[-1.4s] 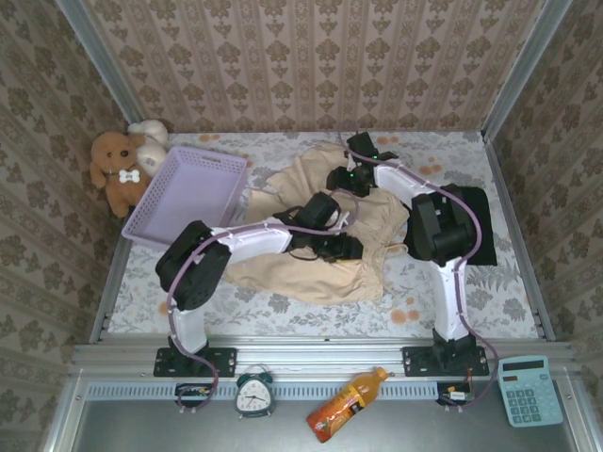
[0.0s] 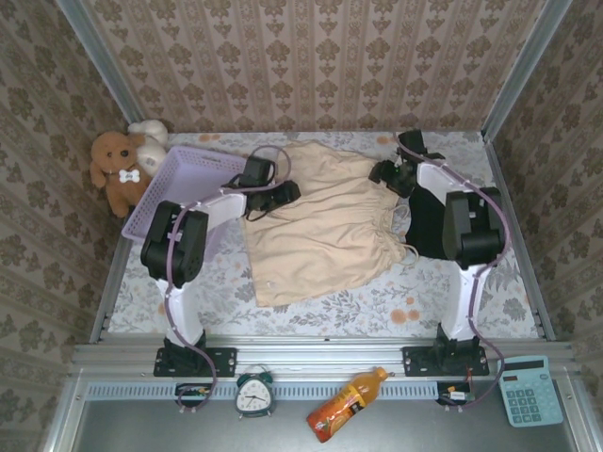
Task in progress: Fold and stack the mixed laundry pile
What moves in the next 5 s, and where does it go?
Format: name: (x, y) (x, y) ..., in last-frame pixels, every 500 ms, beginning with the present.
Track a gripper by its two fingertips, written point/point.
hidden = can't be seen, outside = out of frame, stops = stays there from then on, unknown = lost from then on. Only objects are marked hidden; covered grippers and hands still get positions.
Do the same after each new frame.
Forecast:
beige drawstring shorts: (320, 224) (320, 224) (320, 224) (320, 224) (322, 226) (330, 228) (330, 207) (330, 194) stops
robot's left gripper: (282, 201)/(296, 195) (264, 216)/(290, 212) (246, 294)/(267, 293) (256, 302)/(270, 297) (261, 304)/(261, 304) (262, 254)/(263, 254) (280, 136)/(287, 134) (277, 158)/(301, 152) (279, 194)/(288, 191) (273, 197)/(278, 195) (279, 191)/(286, 188)
robot's right gripper: (373, 180)/(391, 189) (389, 240)/(405, 248) (388, 253)/(404, 261) (392, 255)/(396, 257) (395, 269)/(397, 270) (394, 259)/(396, 260) (402, 172)/(410, 181) (402, 165)/(415, 177) (384, 209)/(398, 217) (408, 211)/(409, 211) (405, 202)/(413, 207)

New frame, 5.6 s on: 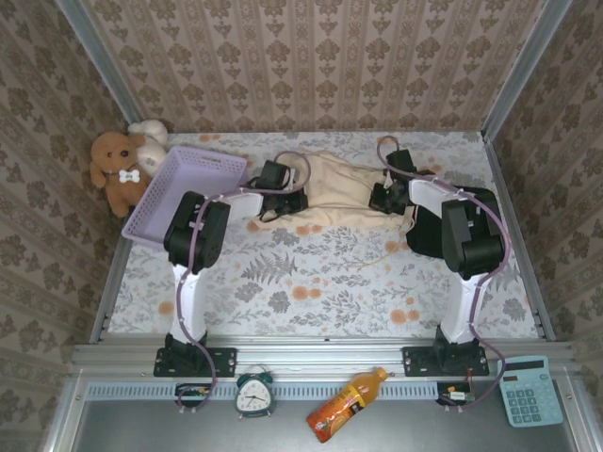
beige drawstring shorts: (331, 193) (323, 255) (327, 256) (328, 256) (329, 251) (337, 237) (336, 236) (331, 231) (326, 228) stops
robot's left gripper: (306, 205)/(307, 205) (279, 269)/(286, 268) (254, 220)/(275, 216) (266, 228)/(276, 226) (273, 202)/(273, 202) (271, 193)/(299, 189) (295, 224)/(296, 224) (271, 245)/(272, 245) (282, 215)/(289, 215) (315, 221)/(318, 221) (313, 228)/(315, 228)
robot's right gripper: (373, 207)/(374, 208) (361, 265)/(376, 268) (382, 214)/(408, 221) (386, 222)/(404, 229) (398, 215)/(399, 216) (415, 211)/(432, 221) (397, 226)/(403, 228) (385, 232)/(395, 238) (384, 217)/(409, 227) (384, 236)/(407, 248) (382, 237)/(389, 241)

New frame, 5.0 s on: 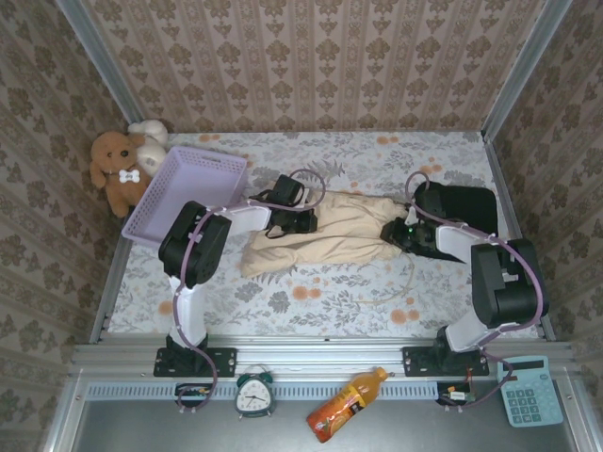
beige drawstring shorts: (325, 230) (334, 233) (329, 236) (328, 236) (329, 230) (327, 231) (341, 229) (355, 228) (355, 228) (344, 231) (332, 231)
robot's left gripper: (313, 228)/(315, 228) (300, 233)/(311, 232) (269, 259)/(288, 260) (267, 283)/(279, 278) (254, 262)/(267, 260) (308, 231)/(309, 231) (338, 238)/(338, 238) (361, 231)/(362, 230) (303, 239)/(304, 239) (308, 258)/(309, 258) (279, 245)/(281, 245)
robot's right gripper: (382, 237)/(389, 241) (393, 214)/(396, 215) (390, 227)/(394, 229) (391, 232)/(394, 233) (393, 233)/(395, 234) (393, 233)/(395, 234) (397, 218)/(399, 219) (396, 205)/(398, 206) (401, 208)/(404, 208) (349, 207)/(351, 207) (317, 192)/(347, 196)

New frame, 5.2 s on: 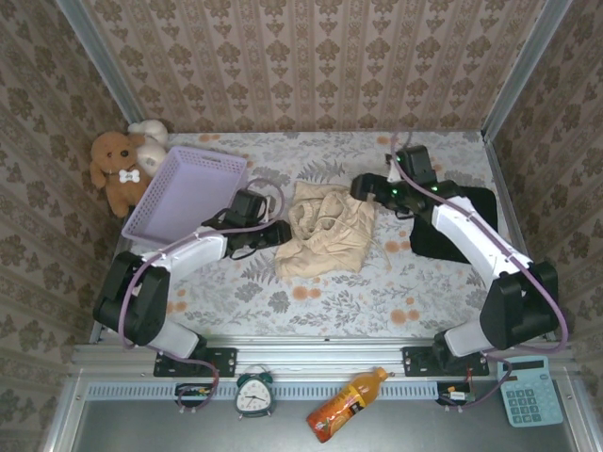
beige drawstring shorts: (328, 231) (328, 231) (328, 231) (310, 232) (300, 232) (306, 230) (321, 226) (335, 222) stops
robot's left gripper: (280, 237)/(290, 235) (323, 226)/(337, 230) (336, 219)/(337, 219) (290, 227)/(293, 227) (284, 204)/(289, 204) (296, 236)/(296, 236) (323, 214)/(326, 215) (313, 218)/(314, 218) (306, 232)/(307, 232) (310, 189)/(315, 189) (299, 197)/(308, 195)
robot's right gripper: (353, 191)/(382, 199) (370, 211)/(387, 218) (371, 212)/(388, 219) (368, 217)/(383, 225) (352, 205)/(352, 205) (336, 209)/(337, 209) (359, 249)/(360, 249) (338, 203)/(338, 203) (352, 205)/(352, 206) (349, 189)/(352, 191) (347, 192)/(361, 200)

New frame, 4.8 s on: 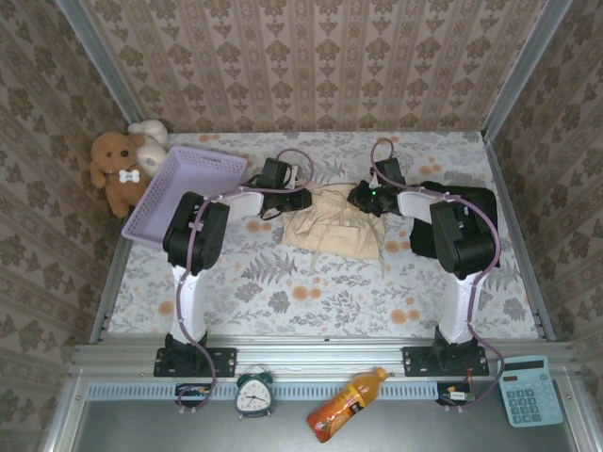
beige drawstring shorts: (335, 221) (334, 220) (334, 221) (340, 218) (373, 202) (405, 191) (389, 203) (373, 214) (360, 223) (347, 232) (361, 218)
robot's left gripper: (306, 202)/(310, 201) (280, 177)/(297, 175) (284, 215)/(300, 216) (303, 219)/(304, 219) (342, 196)/(343, 196) (403, 192)/(403, 192) (384, 195)/(384, 195) (335, 220)/(335, 220) (309, 230)/(309, 229) stops
robot's right gripper: (350, 200)/(352, 202) (360, 190)/(385, 199) (357, 221)/(382, 226) (363, 224)/(367, 225) (393, 199)/(393, 199) (464, 194)/(465, 194) (447, 198)/(448, 198) (397, 225)/(398, 226) (387, 215)/(408, 224) (363, 230)/(386, 236) (370, 235)/(388, 239)

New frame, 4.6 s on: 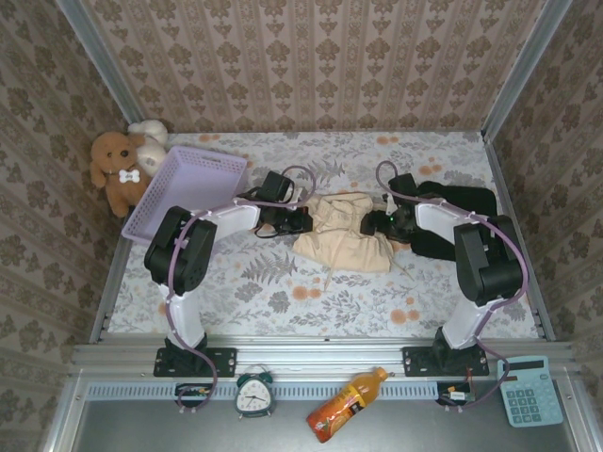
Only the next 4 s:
beige drawstring shorts: (344, 234) (365, 215) (387, 196) (408, 177) (454, 208) (455, 218) stops
robot's left gripper: (312, 229)/(312, 229) (313, 229)/(313, 228) (330, 203)/(331, 203) (381, 170)/(382, 170) (419, 203)/(420, 203) (394, 215)/(418, 213) (281, 162)/(310, 163) (182, 217)/(215, 212) (178, 213)/(211, 211)
robot's right gripper: (365, 232)/(388, 238) (372, 236)/(381, 238) (371, 212)/(371, 212) (429, 173)/(430, 173) (486, 204)/(487, 205) (480, 195)/(508, 216) (424, 203)/(454, 213) (400, 213)/(432, 213) (402, 207)/(434, 207)

